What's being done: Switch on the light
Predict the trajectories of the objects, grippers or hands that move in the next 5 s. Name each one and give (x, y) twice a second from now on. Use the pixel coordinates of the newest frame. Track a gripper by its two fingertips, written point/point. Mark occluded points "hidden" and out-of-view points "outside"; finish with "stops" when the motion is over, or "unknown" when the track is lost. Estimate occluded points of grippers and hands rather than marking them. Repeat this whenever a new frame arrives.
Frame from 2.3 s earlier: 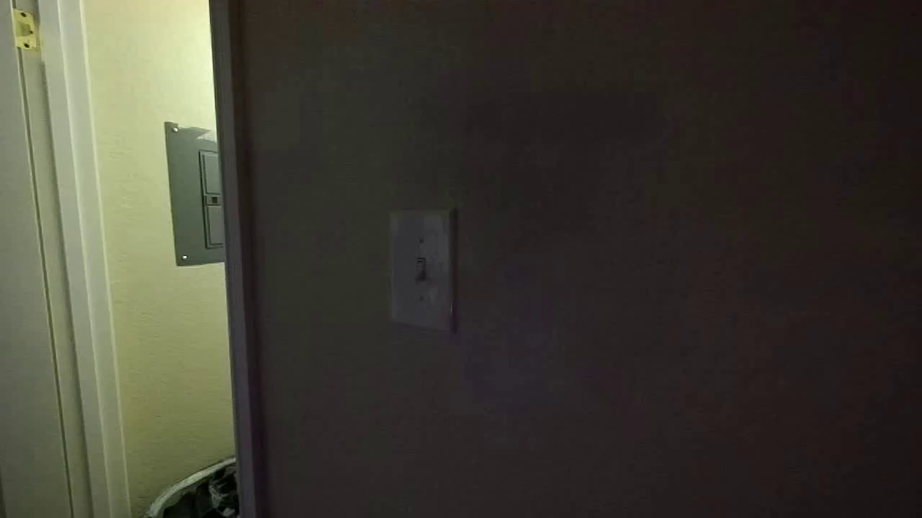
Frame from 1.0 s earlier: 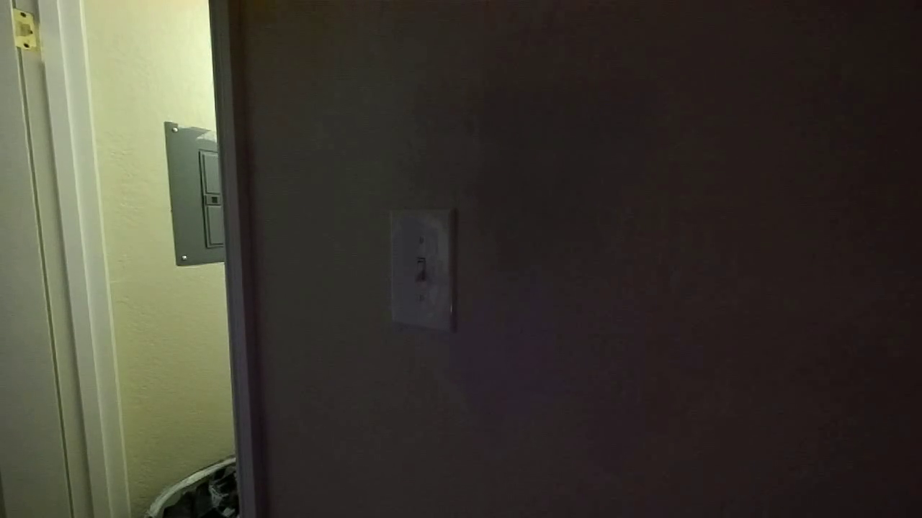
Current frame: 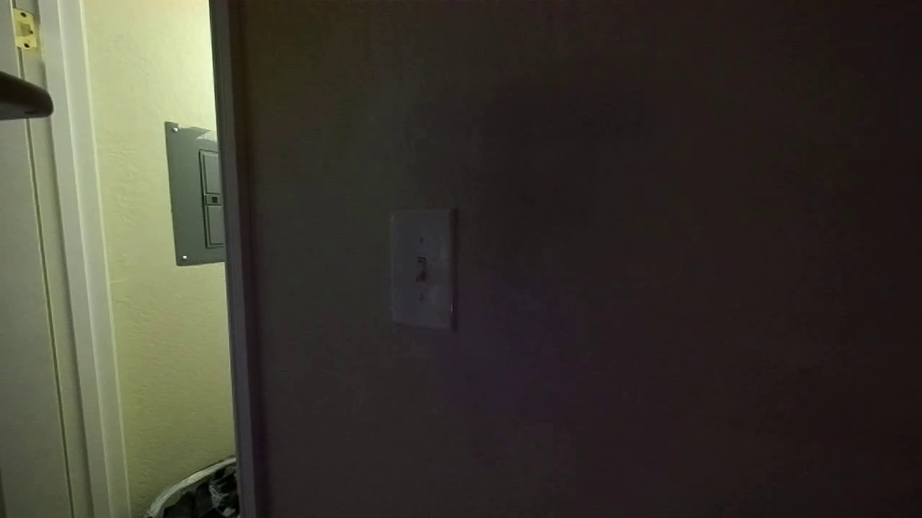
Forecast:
gripper: outside (90, 381)/(56, 372) (186, 387)/(145, 374) (206, 389)/(164, 375) (313, 371)/(260, 360) (389, 336)/(337, 331) (425, 325)/(400, 323) (436, 309)/(434, 309) (432, 307)/(429, 307) (427, 309)/(423, 309) (428, 296)/(424, 296)

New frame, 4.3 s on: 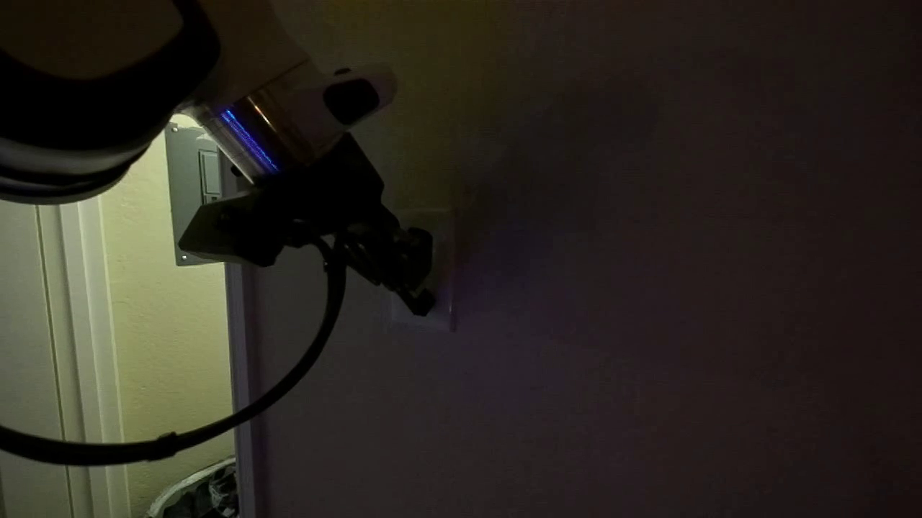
gripper: (427, 309)/(424, 309) (427, 306)/(424, 306) (428, 276)/(424, 276) (427, 260)/(424, 260) (423, 290)/(419, 290) (409, 298)/(406, 299) (409, 298)/(406, 298) (414, 291)/(411, 292) (419, 309)/(416, 309) (422, 302)/(419, 302) (415, 276)/(412, 277)

